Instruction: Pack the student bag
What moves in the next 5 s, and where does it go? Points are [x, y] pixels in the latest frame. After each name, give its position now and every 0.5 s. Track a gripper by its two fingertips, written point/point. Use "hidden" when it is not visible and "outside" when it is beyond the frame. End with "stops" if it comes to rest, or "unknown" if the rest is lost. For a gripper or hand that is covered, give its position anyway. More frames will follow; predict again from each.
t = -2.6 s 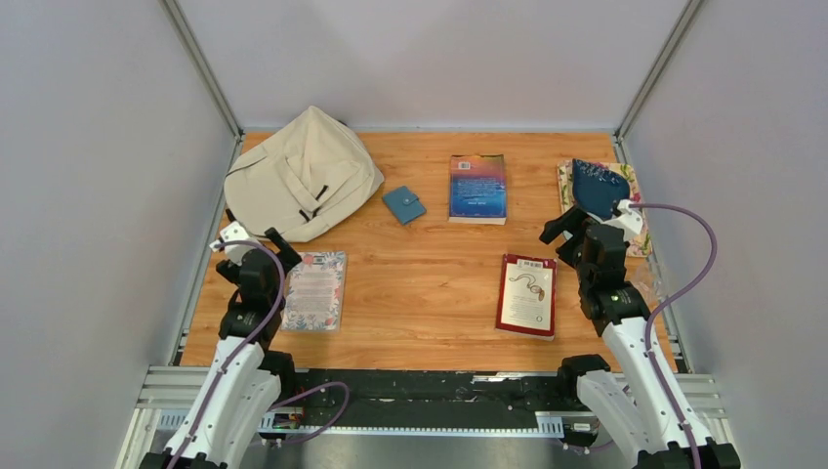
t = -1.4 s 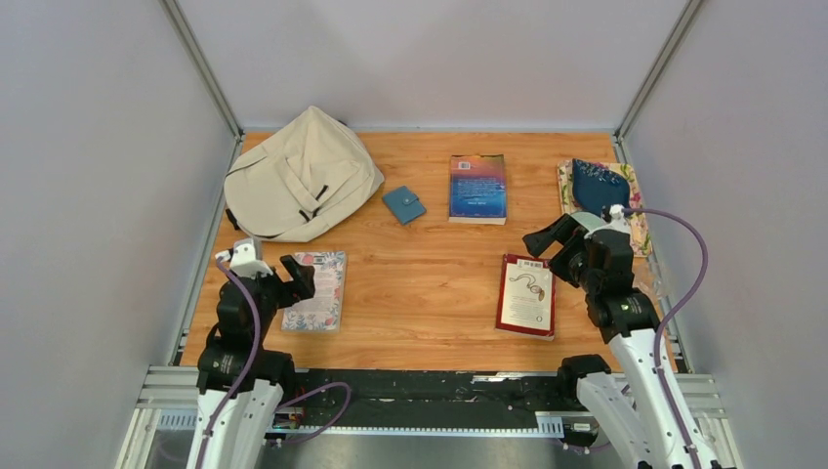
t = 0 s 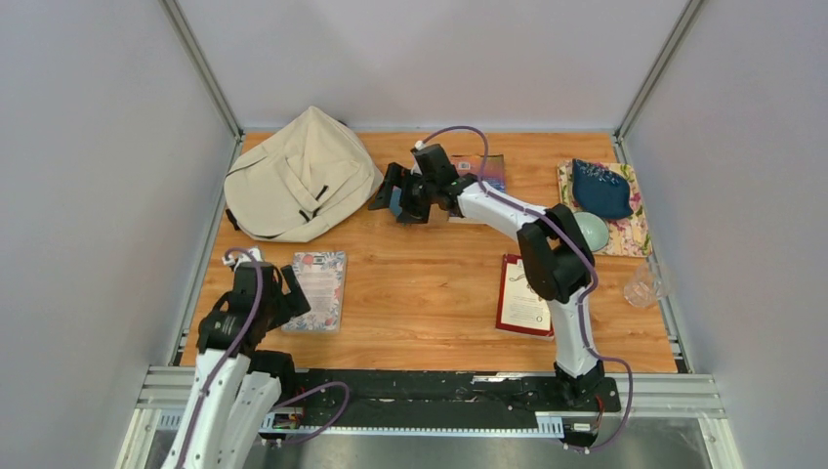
cream backpack: [301, 178] [297, 177] [292, 176] [319, 186] [412, 224] [436, 248] [437, 254] stops
robot's left gripper: [268, 318]/[303, 302] [283, 325]/[314, 309] [290, 331]/[320, 315] [283, 270]/[319, 261] [314, 280]/[345, 276] [359, 289]/[387, 291] [377, 316]/[406, 319] [395, 307]/[424, 305] [402, 312]/[427, 308] [405, 312]/[419, 310] [406, 312]/[430, 308]
robot's right gripper: [373, 205]/[399, 217] [356, 176]/[379, 189] [364, 182]/[364, 182] [368, 150]/[369, 150] [469, 229]/[470, 230] [499, 296]/[499, 297] stops

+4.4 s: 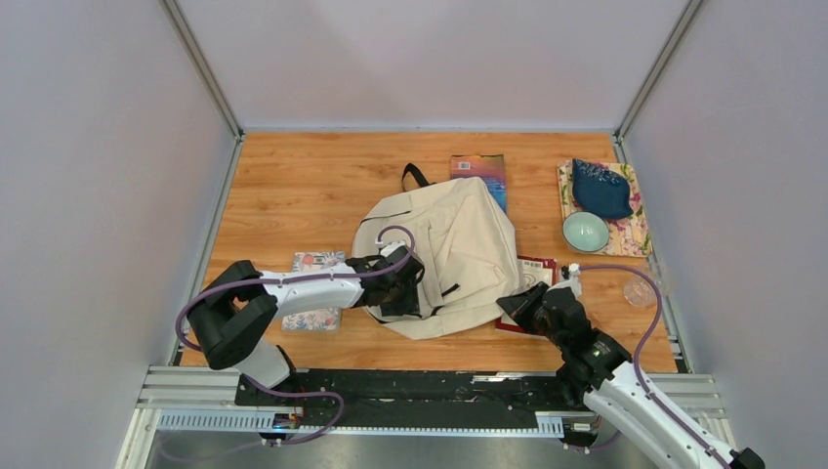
robot's left gripper: [405, 312]/[420, 310] [406, 312]/[427, 309] [399, 316]/[426, 310] [402, 317]/[423, 310] [404, 313]/[419, 307] [408, 310]/[417, 308] [409, 305]/[417, 304] [413, 302]/[413, 302] [403, 289]/[403, 289] [403, 300]/[403, 300] [405, 304]/[407, 304]

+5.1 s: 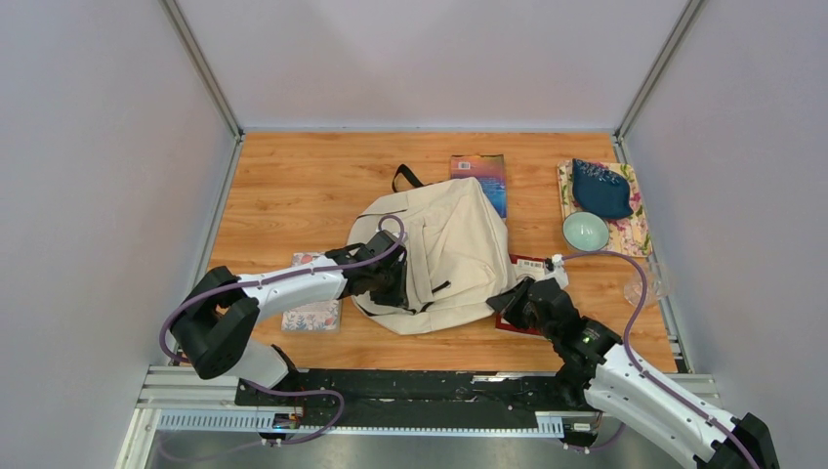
cream backpack: [431, 257] [431, 257] [431, 256] [432, 252] [428, 242] stops
robot's left gripper: [404, 304]/[408, 305] [410, 299]/[410, 299] [409, 300]/[409, 300] [373, 307]/[373, 307] [355, 301]/[355, 301] [376, 309]/[376, 309] [390, 311]/[390, 311] [398, 318]/[398, 318] [396, 318]/[396, 318] [372, 306]/[372, 306] [350, 296]/[350, 296]
robot's right gripper: [488, 302]/[488, 302] [488, 303]/[488, 303] [488, 304]/[488, 304] [494, 289]/[495, 289] [491, 271]/[491, 272] [485, 271]/[508, 285] [453, 313]/[474, 330] [417, 295]/[439, 316] [423, 311]/[424, 311] [431, 290]/[431, 290] [476, 271]/[476, 271]

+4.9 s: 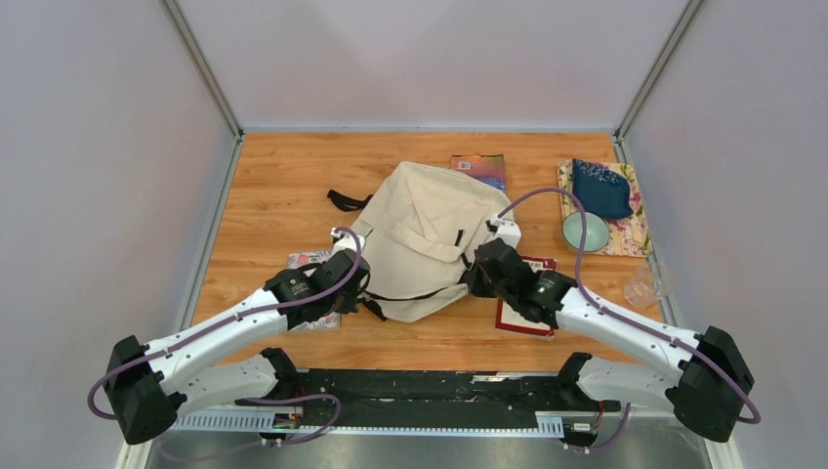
cream backpack: [428, 240] [426, 244] [428, 245] [428, 245] [429, 247] [432, 253] [435, 259] stops
robot's left gripper: [349, 296]/[349, 296] [364, 309]/[364, 309] [372, 311]/[372, 311] [374, 312]/[374, 312] [375, 313]/[375, 313] [352, 302]/[352, 302] [350, 294]/[350, 294] [366, 318]/[366, 318] [370, 317]/[370, 317] [365, 314]/[365, 314] [361, 277]/[361, 277]
robot's right gripper: [468, 277]/[468, 277] [480, 268]/[482, 268] [484, 263]/[509, 276] [438, 312]/[457, 329] [422, 301]/[428, 310] [453, 287]/[453, 287] [464, 296]/[465, 296] [449, 307]/[463, 322] [416, 319]/[431, 340] [418, 324]/[418, 324] [426, 321]/[426, 322]

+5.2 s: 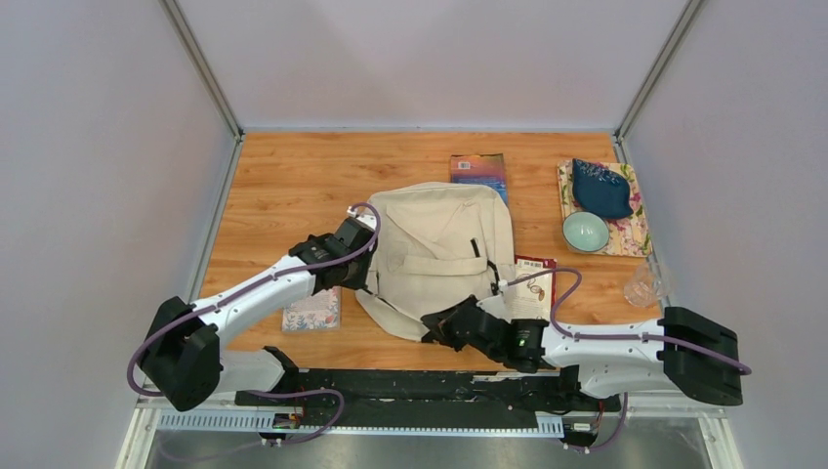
floral-covered book: [314, 290] [314, 290] [314, 290] [314, 290] [316, 289] [318, 288] [319, 283] [319, 278] [322, 269] [369, 262] [391, 263]
robot's left gripper: [358, 278]/[358, 278] [317, 270]/[342, 273] [271, 292]/[299, 281] [278, 309]/[303, 295] [285, 316]/[309, 301] [293, 312]/[308, 302] [295, 301]/[300, 298] [285, 297]/[302, 287] [265, 257]/[291, 242] [329, 248]/[340, 240] [374, 259]/[379, 258]
robot's right gripper: [424, 319]/[424, 320] [400, 293]/[413, 301] [406, 288]/[428, 293] [343, 291]/[367, 290] [328, 307]/[349, 308] [332, 309]/[342, 310] [329, 306]/[340, 308] [330, 305]/[332, 305] [341, 295]/[343, 295] [387, 295]/[388, 295] [410, 300]/[411, 299]

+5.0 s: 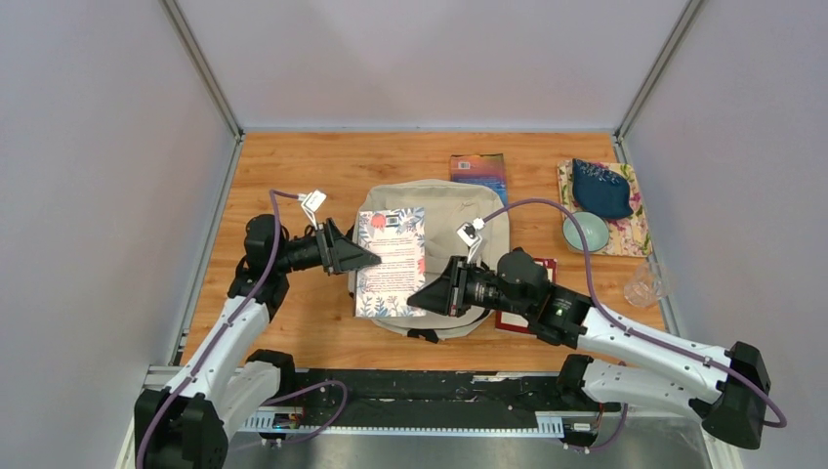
floral-covered book: [391, 263] [386, 281] [387, 269] [388, 256] [391, 252] [395, 260] [438, 264] [508, 268] [524, 279] stops
robot's left gripper: [374, 259]/[379, 258] [384, 261]/[385, 262] [378, 259]/[381, 258] [373, 243]/[375, 240] [375, 244]/[376, 242] [376, 246]/[376, 244] [372, 247]/[383, 244] [398, 291]/[413, 305] [422, 301]/[431, 321] [427, 312]/[433, 330] [432, 324]/[432, 324]
robot's right gripper: [409, 300]/[411, 299] [413, 315]/[414, 314] [436, 283]/[457, 285] [427, 298]/[441, 310] [409, 284]/[414, 298] [405, 274]/[407, 279] [448, 274]/[450, 276] [517, 288]/[522, 292] [532, 294]/[536, 298] stops

